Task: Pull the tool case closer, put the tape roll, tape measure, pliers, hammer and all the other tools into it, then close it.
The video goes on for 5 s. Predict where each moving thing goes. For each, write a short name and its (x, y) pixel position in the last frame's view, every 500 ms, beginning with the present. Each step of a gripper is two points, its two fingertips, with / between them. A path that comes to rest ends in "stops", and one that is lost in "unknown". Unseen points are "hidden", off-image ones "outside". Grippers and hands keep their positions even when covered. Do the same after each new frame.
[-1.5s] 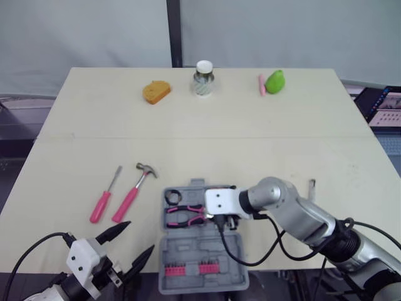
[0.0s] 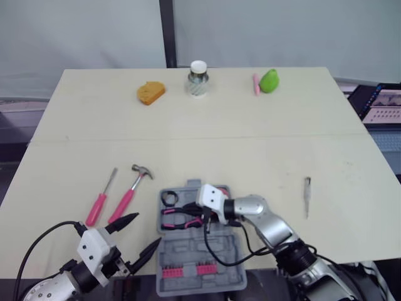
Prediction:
clear tester screwdriver: (307, 197) (308, 198) (308, 198) (308, 199) (307, 198) (307, 198) (307, 198) (307, 198) (308, 198) (311, 199) (315, 200)
left gripper: (139, 213)/(162, 237) (134, 208)/(157, 230) (128, 203)/(152, 224) (105, 199)/(129, 216) (53, 198)/(80, 208) (32, 202)/(61, 208) (33, 208)/(63, 213) (34, 205)/(64, 210) (50, 196)/(80, 200) (91, 184)/(118, 193) (147, 181)/(167, 202)
right gripper: (182, 207)/(182, 209) (191, 203)/(191, 206) (199, 199)/(199, 202) (236, 200)/(241, 200) (316, 207)/(332, 201) (339, 206)/(360, 197) (327, 200)/(347, 190) (325, 198)/(344, 188) (301, 185)/(317, 171) (272, 174)/(285, 156) (280, 186)/(297, 170)

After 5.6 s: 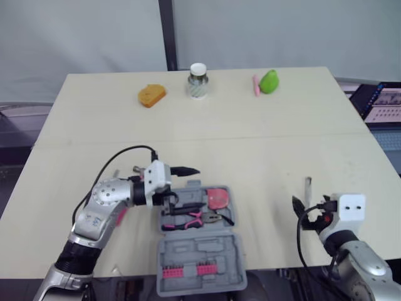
grey tool case: (200, 240) (201, 239) (199, 235) (197, 232) (199, 220) (202, 214) stops
pink and black pliers: (190, 219) (192, 218) (191, 215) (189, 211) (192, 201) (196, 195) stops
black tape roll: (170, 199) (172, 198) (171, 195) (169, 192) (173, 182) (176, 177) stops
pink tape measure: (218, 198) (221, 198) (219, 195) (217, 192) (219, 184) (222, 179) stops
left gripper: (200, 172)/(206, 204) (130, 211)/(139, 225) (145, 217)/(150, 226) (159, 223)/(161, 226) (166, 214)/(167, 215) (170, 207)/(171, 209) (171, 205)/(172, 206) (171, 204)/(173, 205) (172, 203)/(173, 205) (172, 204)/(173, 205) (163, 202)/(164, 204)
right gripper: (293, 196)/(323, 195) (246, 221)/(250, 209) (237, 222)/(240, 215) (229, 224)/(230, 221) (229, 214)/(230, 213) (232, 208)/(233, 207) (232, 206)/(234, 205) (232, 205)/(234, 204) (232, 204)/(234, 203) (232, 204)/(234, 203) (242, 203)/(243, 201)

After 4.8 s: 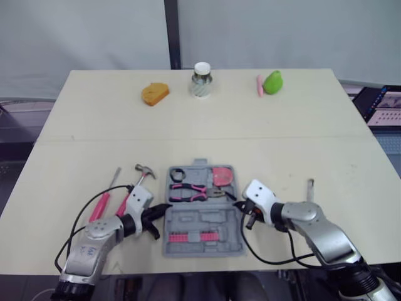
clear tester screwdriver: (310, 199) (310, 199) (310, 199) (310, 199) (310, 199) (310, 199) (309, 198) (306, 195) (297, 180) (220, 199) (202, 219)
left gripper: (172, 204)/(173, 206) (149, 199)/(151, 201) (127, 194)/(129, 197) (72, 196)/(88, 197) (41, 191)/(69, 193) (134, 165)/(150, 186) (208, 187)/(214, 222) (210, 180)/(216, 214) (196, 176)/(204, 208) (139, 213)/(157, 242) (130, 229)/(152, 257)
right gripper: (232, 204)/(234, 203) (255, 200)/(256, 198) (278, 195)/(279, 192) (314, 196)/(325, 192) (340, 197)/(363, 193) (314, 198)/(341, 196) (299, 202)/(322, 201) (303, 199)/(308, 197) (299, 188)/(303, 186) (227, 202)/(230, 197) (210, 219)/(210, 215)

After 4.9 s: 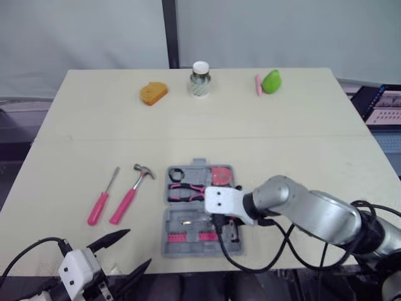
clear tester screwdriver: (204, 220) (195, 213) (192, 213) stops
left gripper: (130, 230)/(152, 258) (129, 225)/(151, 252) (129, 221)/(152, 247) (129, 220)/(152, 245) (132, 216)/(154, 241) (135, 211)/(157, 236) (138, 207)/(158, 233) (138, 207)/(158, 232) (138, 206)/(159, 231) (131, 202)/(152, 225) (95, 190)/(118, 206)
right gripper: (212, 220)/(212, 216) (201, 214)/(202, 211) (198, 215)/(198, 211) (196, 216)/(197, 212) (194, 214)/(194, 211) (190, 211)/(191, 209) (188, 209)/(189, 207) (189, 212)/(190, 210) (190, 214)/(191, 212) (207, 211)/(207, 209) (268, 195)/(271, 190)

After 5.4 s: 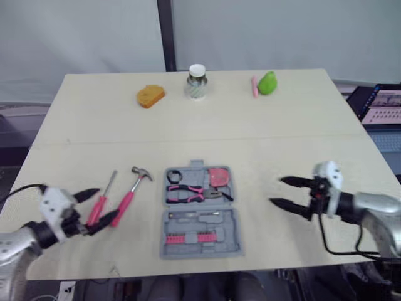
left gripper: (100, 189)/(120, 209) (164, 222)/(177, 253) (163, 222)/(178, 251) (162, 218)/(178, 247) (161, 217)/(178, 245) (160, 215)/(177, 243) (158, 213)/(175, 239) (156, 210)/(172, 236) (130, 207)/(149, 228) (70, 203)/(95, 215) (37, 196)/(65, 203)
right gripper: (269, 199)/(279, 179) (204, 210)/(204, 208) (195, 215)/(196, 213) (192, 210)/(193, 208) (191, 211)/(192, 209) (191, 212)/(192, 210) (192, 209)/(192, 207) (192, 206)/(193, 204) (217, 204)/(221, 200) (278, 202)/(291, 195) (305, 196)/(322, 184)

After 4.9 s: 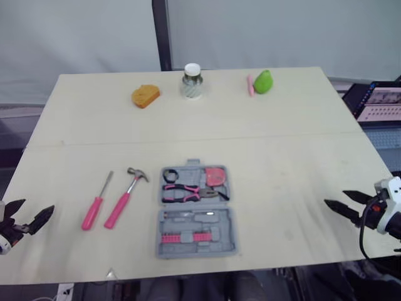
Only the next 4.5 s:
black tape roll: (170, 176) (169, 176) (171, 175) (170, 175) (173, 174) (175, 174) (178, 174) (178, 174) (175, 173) (175, 173)
pink-handled hammer: (126, 197) (124, 198) (126, 196) (125, 196) (128, 195) (130, 194) (133, 192) (135, 192) (139, 197) (149, 205)
left gripper: (26, 199)/(54, 205) (68, 190)/(95, 197) (105, 185)/(130, 191) (126, 177)/(149, 185) (128, 176)/(147, 183) (133, 173)/(147, 178) (141, 170)/(154, 176) (146, 172)/(150, 175) (155, 179)/(158, 182) (178, 197)/(179, 201)
right gripper: (323, 200)/(342, 191) (256, 188)/(267, 167) (221, 194)/(227, 167) (212, 199)/(217, 169) (211, 199)/(216, 168) (211, 199)/(217, 169) (212, 201)/(218, 170) (213, 200)/(220, 170) (222, 194)/(228, 162) (250, 223)/(250, 188)

